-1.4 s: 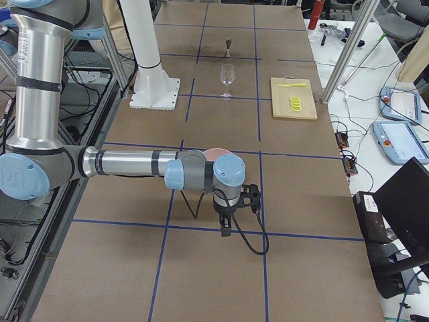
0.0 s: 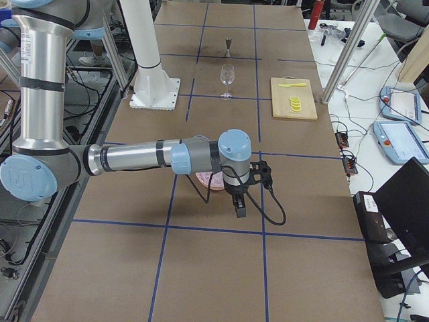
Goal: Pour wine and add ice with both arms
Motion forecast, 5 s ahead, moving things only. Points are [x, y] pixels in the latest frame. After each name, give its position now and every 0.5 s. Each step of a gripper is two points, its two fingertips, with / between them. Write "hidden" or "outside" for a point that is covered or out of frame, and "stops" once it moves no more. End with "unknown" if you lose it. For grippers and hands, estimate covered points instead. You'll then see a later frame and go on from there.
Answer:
robot's left gripper: outside outside outside [258, 4]/[251, 9] [248, 17]/[243, 23] [237, 33]/[235, 39] [234, 41]/[232, 47] [233, 44]/[231, 51] [232, 50]/[231, 54] stops

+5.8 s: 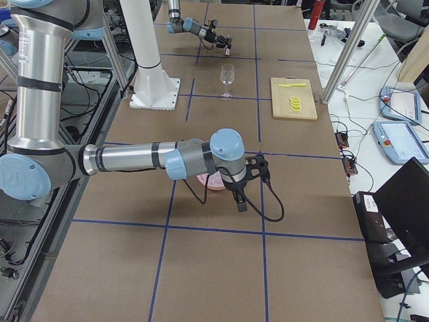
steel jigger: [229, 46] [229, 43] [229, 41] [229, 40] [231, 46] [232, 49] [233, 50] stops
robot's left gripper: [232, 51]/[232, 52] [232, 46]/[231, 48] [231, 45]/[229, 46] [233, 45]/[232, 47] [236, 51]/[234, 54] [238, 55]/[236, 58] [239, 57]/[237, 60] stops
robot's right gripper: [236, 185]/[242, 208] [236, 185]/[242, 208] [235, 186]/[241, 209] [235, 187]/[241, 209] [235, 187]/[240, 210] [235, 187]/[240, 210] [234, 188]/[239, 211] [232, 189]/[237, 212] [231, 190]/[235, 213] stops

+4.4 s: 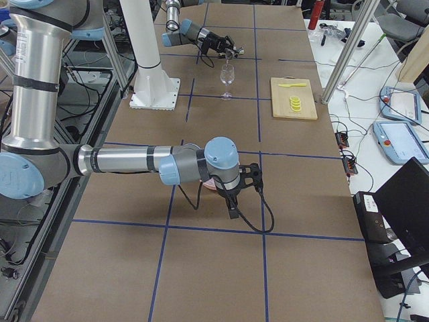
steel jigger: [235, 52] [236, 51] [236, 50] [235, 47] [234, 44] [232, 41] [229, 39] [227, 37] [227, 40] [228, 42] [228, 43]
robot's left gripper: [240, 57]/[239, 60] [241, 55]/[239, 58] [241, 54]/[240, 57] [241, 52]/[240, 55] [241, 47]/[240, 50] [238, 45]/[236, 49] [233, 43]/[231, 45] [231, 43]/[229, 45] [231, 45]/[230, 47] [233, 46]/[232, 47] [233, 49]/[232, 50]

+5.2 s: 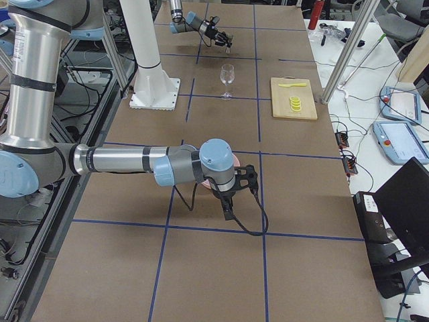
robot's left gripper: [232, 49]/[231, 51] [232, 51]/[231, 53] [232, 53]/[230, 54] [231, 53]/[230, 55] [231, 50]/[227, 56] [232, 46]/[228, 52] [234, 39]/[231, 45] [240, 35]/[235, 42] [254, 22]/[248, 30] outside/[264, 9] outside

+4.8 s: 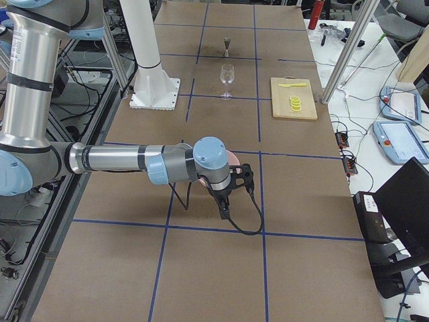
clear ice cube: hidden hidden hidden [212, 174] [212, 174] [212, 174] [212, 174] [212, 174] [212, 174] [214, 165] [217, 156]
robot's left gripper: outside/[264, 1] outside/[252, 2] outside/[244, 5] stops
robot's right gripper: [223, 191]/[227, 215] [223, 192]/[227, 215] [224, 190]/[227, 213] [228, 173]/[231, 196] [233, 153]/[233, 173] [229, 150]/[227, 167] [223, 157]/[220, 172] [218, 161]/[215, 174] [217, 164]/[215, 176] [217, 167]/[216, 175] [220, 155]/[219, 160]

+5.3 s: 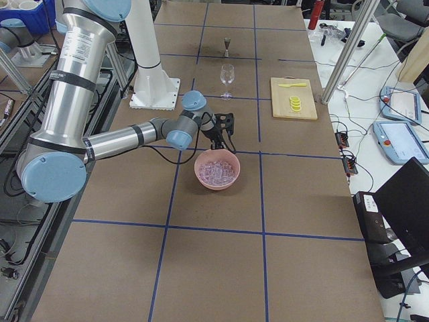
clear ice cube: [219, 150] [225, 116] [230, 90] [229, 81] [228, 71] [227, 66] [226, 68] [226, 72] [227, 80] hidden [227, 80]
robot's left gripper: outside/[243, 5] outside/[240, 5] outside/[239, 4] outside/[239, 4] outside/[239, 4] outside/[239, 4] outside/[239, 4] outside/[239, 4] outside/[238, 1] outside outside
robot's right gripper: [224, 139]/[224, 144] [230, 115]/[230, 119] [229, 81]/[229, 85] [226, 67]/[226, 71] [226, 63]/[226, 66] [227, 62]/[227, 67] [225, 58]/[225, 68] [228, 62]/[229, 72] [241, 84]/[244, 95] [249, 128]/[257, 142] [240, 181]/[245, 201]

